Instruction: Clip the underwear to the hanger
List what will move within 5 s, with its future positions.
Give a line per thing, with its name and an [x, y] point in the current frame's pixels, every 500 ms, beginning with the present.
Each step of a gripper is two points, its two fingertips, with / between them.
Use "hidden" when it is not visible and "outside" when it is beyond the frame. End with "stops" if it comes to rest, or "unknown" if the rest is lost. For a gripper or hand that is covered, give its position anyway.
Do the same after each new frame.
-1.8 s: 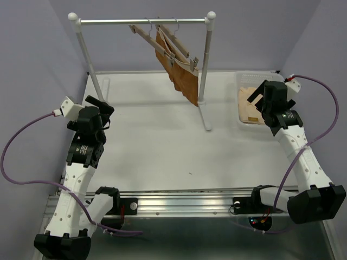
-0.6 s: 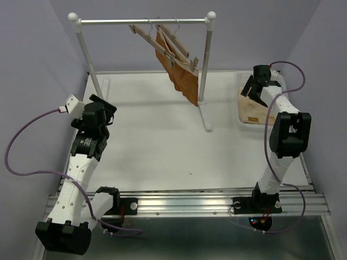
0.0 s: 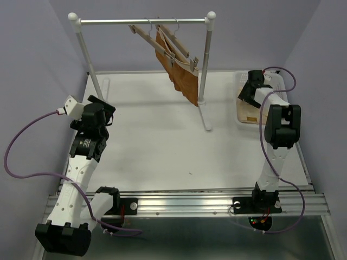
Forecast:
beige underwear: [256, 106] [255, 105] [252, 90] [229, 92] [194, 120] [174, 143] [170, 148] [170, 148] [170, 148] [170, 145] [168, 139]
robot's left gripper: [94, 120]/[105, 104] [93, 121]/[105, 105] [94, 121]/[106, 105] [100, 125]/[111, 110] [104, 126]/[117, 112] [106, 129]/[119, 115] [115, 141]/[127, 128] [117, 147]/[129, 134] [118, 148]/[130, 135] [118, 148]/[130, 135] [123, 147]/[135, 135]
robot's right gripper: [245, 100]/[256, 106] [250, 104]/[250, 104] [255, 91]/[255, 91] [238, 84]/[238, 84] [198, 113]/[198, 113] [170, 141]/[184, 131] [175, 150]/[188, 138] [172, 184]/[178, 168] [171, 182]/[175, 169] [170, 178]/[172, 173] [174, 152]/[174, 152]

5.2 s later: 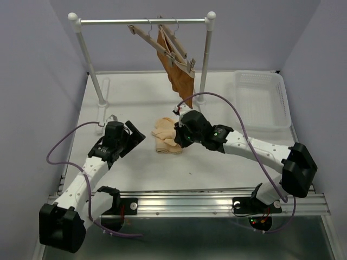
beige underwear: [168, 136] [170, 134] [173, 134] [174, 131] [174, 126] [176, 101] [182, 131] [182, 131] [180, 132] [169, 133] [165, 135]
robot's left gripper: [131, 147]/[144, 136] [145, 151]/[161, 146] [153, 149]/[170, 150] [157, 143]/[172, 147] [161, 136]/[161, 136] [146, 108]/[147, 108] [135, 144]/[153, 142] [155, 130]/[173, 127] [156, 135]/[171, 129] [141, 128]/[155, 120] [136, 122]/[152, 116]
robot's right gripper: [175, 140]/[175, 140] [184, 131]/[184, 131] [188, 127]/[188, 127] [189, 125]/[189, 125] [192, 122]/[192, 122] [193, 98]/[193, 98] [195, 150]/[210, 149] [189, 141]/[204, 140] [188, 156]/[202, 152] [165, 179]/[176, 169] [161, 145]/[176, 138]

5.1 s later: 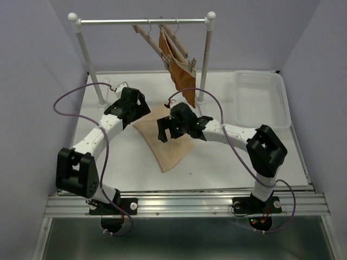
beige underwear: [165, 136] [165, 136] [171, 137] [180, 141] [184, 145] stops
wooden clip hanger: [151, 42] [151, 42] [151, 42] [151, 42] [151, 42] [151, 42] [152, 41] [152, 39] [153, 36] [151, 34] [144, 44]
robot's left gripper: [129, 119]/[145, 111] [138, 125]/[152, 117] [151, 121]/[165, 115] [171, 117]/[186, 115] [167, 119]/[182, 117] [149, 104]/[166, 99] [131, 62]/[149, 52] [149, 54]/[167, 46] [156, 51]/[159, 50] [154, 49]/[156, 48] [146, 60]/[149, 60]
robot's right gripper: [159, 137]/[174, 131] [170, 148]/[185, 144] [178, 154]/[193, 151] [183, 176]/[196, 172] [182, 167]/[196, 163] [189, 143]/[206, 141] [197, 140]/[215, 138] [197, 139]/[216, 137] [198, 140]/[216, 138] [196, 138]/[214, 136] [195, 139]/[213, 136]

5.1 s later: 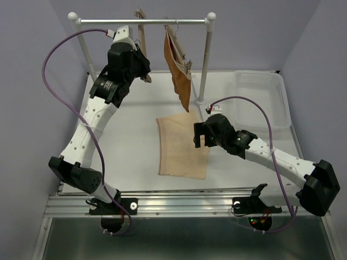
wooden clip hanger: [143, 45] [142, 68] [152, 106] [162, 118] [166, 117] [167, 116] [167, 115] [170, 114] [176, 113] [177, 112] [176, 109]
robot's left gripper: [146, 63]/[148, 62] [145, 86]/[147, 85] [153, 125]/[155, 125] [162, 132]/[163, 132] [165, 132]/[166, 132] [166, 133]/[167, 133] [166, 132]/[167, 132] [163, 133]/[171, 134] [163, 135]/[170, 137] [164, 138]/[171, 141] [165, 138]/[171, 141]
robot's right gripper: [195, 139]/[212, 136] [186, 140]/[202, 135] [173, 131]/[186, 125] [169, 124]/[176, 121] [163, 124]/[166, 121] [162, 117]/[163, 115] [161, 115]/[161, 114] [161, 115]/[161, 115] [171, 112]/[171, 112] [171, 112]/[171, 112] [170, 108]/[170, 108]

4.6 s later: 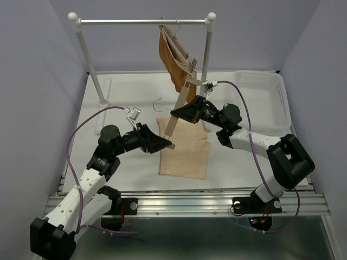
wooden clip hanger: [177, 112] [176, 109] [176, 109] [176, 108] [176, 108] [175, 109] [175, 110] [171, 109] [159, 107] [149, 114] [144, 121]
robot's left gripper: [165, 139]/[171, 142] [165, 138]/[171, 141] [166, 137]/[171, 139] [166, 138]/[170, 139] [166, 138]/[168, 139] [164, 139]/[167, 139] [165, 140]/[166, 140] [164, 138]/[164, 138] [157, 132]/[159, 131] [150, 139]/[152, 138] [147, 143]/[148, 141]
robot's right gripper: [171, 111]/[171, 111] [170, 107]/[170, 107] [170, 106]/[170, 106] [170, 106]/[170, 106] [170, 106]/[170, 106] [170, 107]/[170, 107] [169, 109]/[170, 109] [168, 109]/[170, 109] [172, 123]/[179, 120] [171, 144]/[182, 141] [172, 133]/[185, 130]

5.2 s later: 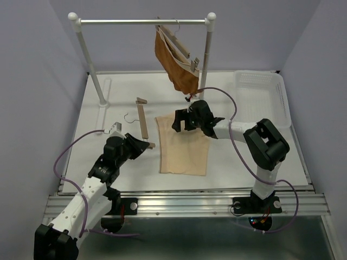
wooden clip hanger: [142, 122] [138, 130] [138, 132] [141, 133] [143, 134] [143, 134] [142, 133] [142, 134] [143, 134] [144, 134] [146, 133]
robot's left gripper: [146, 144]/[147, 143] [142, 150]/[144, 149] [142, 152]/[144, 150] [144, 152]/[146, 151] [146, 153]/[148, 151] [147, 152]/[148, 150] [146, 152]/[148, 150] [147, 152]/[148, 150] stops
robot's right gripper: [171, 127]/[185, 124] [162, 167]/[169, 151] [162, 176]/[165, 160] [163, 164]/[163, 164] [159, 156]/[159, 156] [157, 154]/[157, 154] [155, 155]/[155, 155] [154, 156]/[154, 156] stops

